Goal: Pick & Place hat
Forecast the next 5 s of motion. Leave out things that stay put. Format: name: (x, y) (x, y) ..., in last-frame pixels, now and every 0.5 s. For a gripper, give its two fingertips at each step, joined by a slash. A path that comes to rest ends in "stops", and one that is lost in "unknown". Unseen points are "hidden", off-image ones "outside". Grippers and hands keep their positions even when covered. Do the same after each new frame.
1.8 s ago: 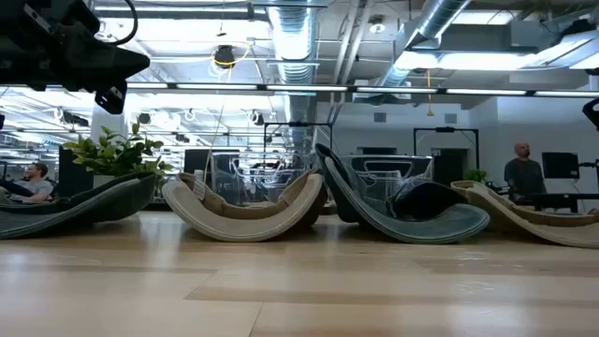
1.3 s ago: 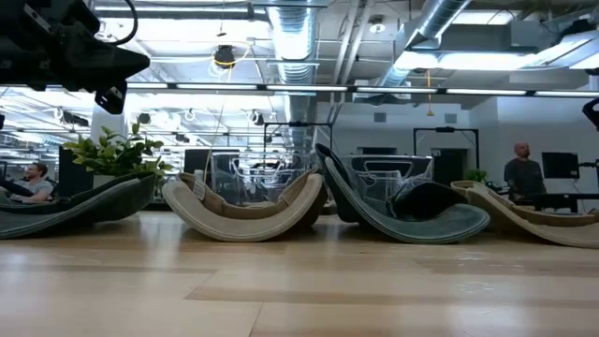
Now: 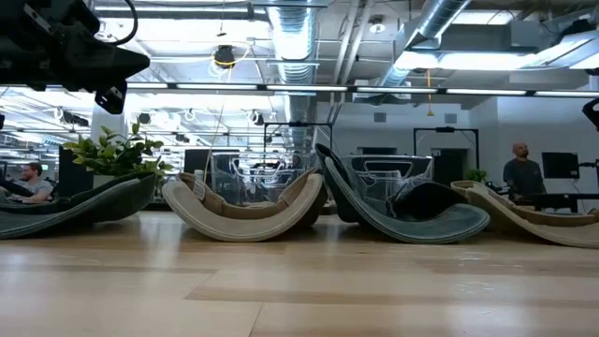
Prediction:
robot's left gripper: (148, 64)/(148, 64) (148, 64)/(148, 64) (148, 58)/(148, 58) (136, 47)/(136, 47) (63, 34)/(63, 34) outside (176, 72)/(176, 72) (236, 88)/(236, 88) (244, 81)/(244, 81) stops
robot's right gripper: outside outside outside outside outside outside outside outside outside (591, 4)/(547, 31) outside

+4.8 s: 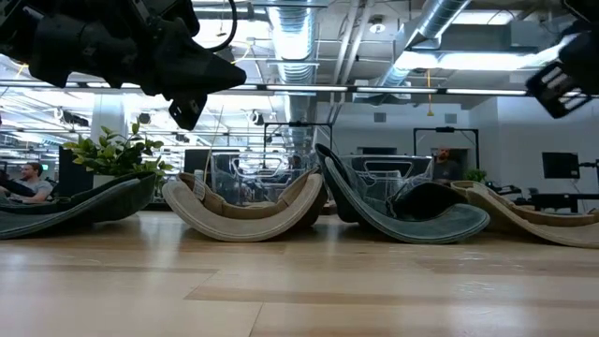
tan baseball cap: (533, 214) (533, 214) (533, 214) (533, 214) (533, 214) (533, 214) (533, 214) (533, 214) (534, 214) (536, 209) (534, 191)
robot's right gripper: outside/(593, 53) (571, 136)/(555, 148) (516, 158)/(515, 164) (502, 167)/(506, 173) (486, 146)/(489, 151) (517, 192)/(517, 195) (520, 202)/(521, 203) (505, 202)/(509, 204) (532, 234)/(534, 231) (532, 209)/(532, 209) (515, 178)/(516, 178)

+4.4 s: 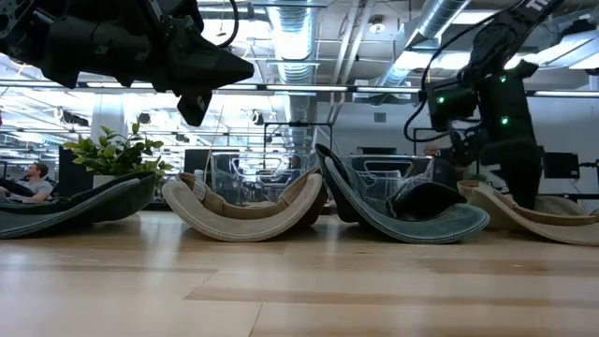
tan baseball cap: (536, 213) (534, 195) (532, 177) (519, 148) (498, 109) (477, 71) (464, 65) (456, 65) (456, 61) (462, 58) (452, 55)
robot's left gripper: (253, 72)/(253, 72) (253, 72)/(253, 72) (253, 72)/(253, 72) (263, 60)/(263, 60) (332, 61)/(332, 61) (389, 56)/(389, 56) (385, 71)/(385, 71) (380, 90)/(385, 83) (371, 97)/(378, 91) (363, 112)/(370, 108) (369, 109)/(376, 104)
robot's right gripper: (531, 215)/(531, 215) (522, 185)/(522, 185) (496, 145)/(496, 145) (486, 94)/(486, 95) (465, 37)/(465, 38) outside outside/(425, 1) (422, 2)/(422, 4) outside outside outside

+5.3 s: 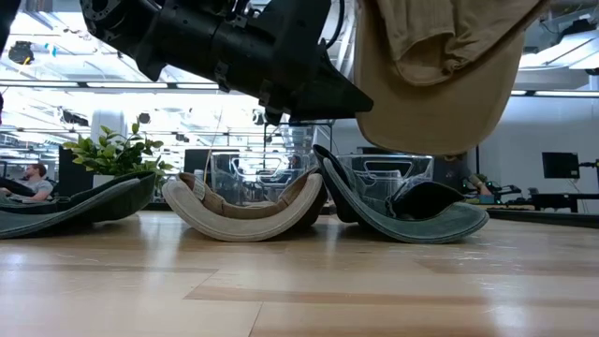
tan baseball cap: (442, 54) (438, 51) (433, 49) (429, 57) (426, 64) (426, 64) (426, 64) (429, 64) (446, 69) (447, 66) (417, 66)
robot's left gripper: (365, 112)/(372, 107) (368, 114)/(372, 111) (371, 112)/(372, 112) (365, 125)/(365, 125) (364, 128)/(364, 127) (363, 129)/(364, 129) (364, 128)/(364, 128) (364, 121)/(365, 120) (366, 120)/(369, 117) (368, 111)/(375, 99) (300, 1)/outside
robot's right gripper: outside outside outside (430, 3)/(430, 6) outside outside outside/(432, 4) (432, 9)/(432, 16) (433, 11)/(433, 11) (432, 11)/(432, 11) (405, 12)/(405, 12)

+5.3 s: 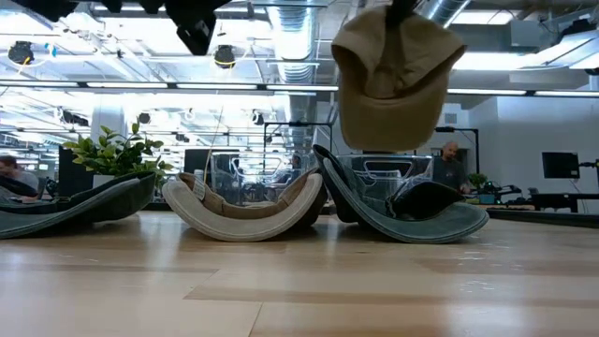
tan baseball cap: (395, 78) (383, 89) (378, 131) (371, 159) (370, 163) stops
robot's left gripper: outside outside outside outside outside (265, 0)/outside (264, 4)/outside (263, 11)/outside (263, 12)/outside stops
robot's right gripper: (388, 30)/(388, 30) (379, 48)/(379, 48) (367, 101)/(367, 101) (363, 135)/(363, 135) (359, 141)/(359, 141) (361, 158)/(361, 156) (359, 153)/(360, 152) (364, 152)/(363, 150) (358, 148)/(357, 145) (358, 150)/(357, 142) (357, 135)/(357, 126)

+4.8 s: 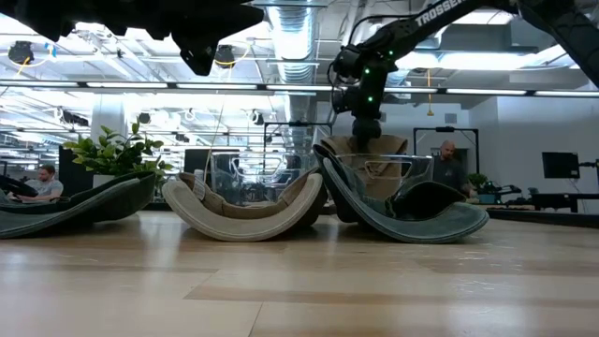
robot's left gripper: (263, 13)/outside (271, 50)/(269, 37) (273, 53)/(271, 40) (272, 47)/(270, 31) outside outside outside (106, 21)/outside (175, 109)/(160, 123) (177, 143)/(162, 158) (161, 166)/(142, 184)
robot's right gripper: (359, 148)/(358, 139) (357, 112)/(359, 104) (364, 86)/(366, 84) (365, 42)/(365, 42) (350, 7)/(350, 7) (342, 20)/(342, 20) (332, 112)/(332, 113) (323, 94)/(323, 94) outside outside outside

